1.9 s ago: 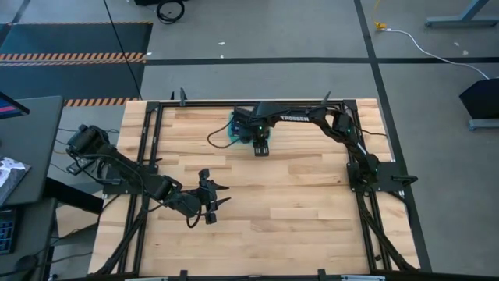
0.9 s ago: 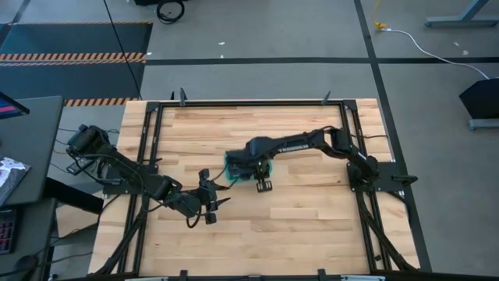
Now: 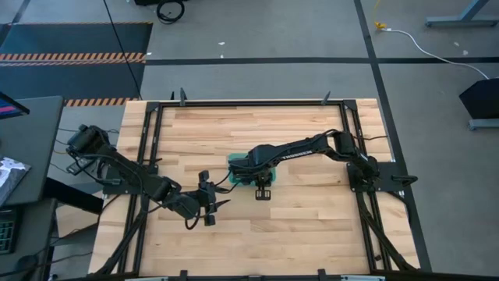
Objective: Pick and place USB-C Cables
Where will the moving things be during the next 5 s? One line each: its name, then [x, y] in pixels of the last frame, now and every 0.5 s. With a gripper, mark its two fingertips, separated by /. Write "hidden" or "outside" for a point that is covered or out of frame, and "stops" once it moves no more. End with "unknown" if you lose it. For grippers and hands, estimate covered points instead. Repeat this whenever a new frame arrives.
robot's left gripper: [229, 191]/[230, 200] [229, 191]/[231, 200] [229, 191]/[230, 200] [229, 191]/[230, 200] [229, 191]/[231, 200] [234, 190]/[235, 200] [228, 157]/[229, 166] [204, 152]/[204, 161] [199, 154]/[200, 162] stops
robot's right gripper: [266, 187]/[266, 187] [265, 188]/[265, 188] [267, 188]/[267, 187] [269, 189]/[269, 186] [263, 185]/[264, 181] [267, 177]/[268, 172] [296, 170]/[296, 166] [312, 164]/[312, 160] [313, 171]/[312, 167] [319, 173]/[317, 169] [315, 174]/[313, 170]

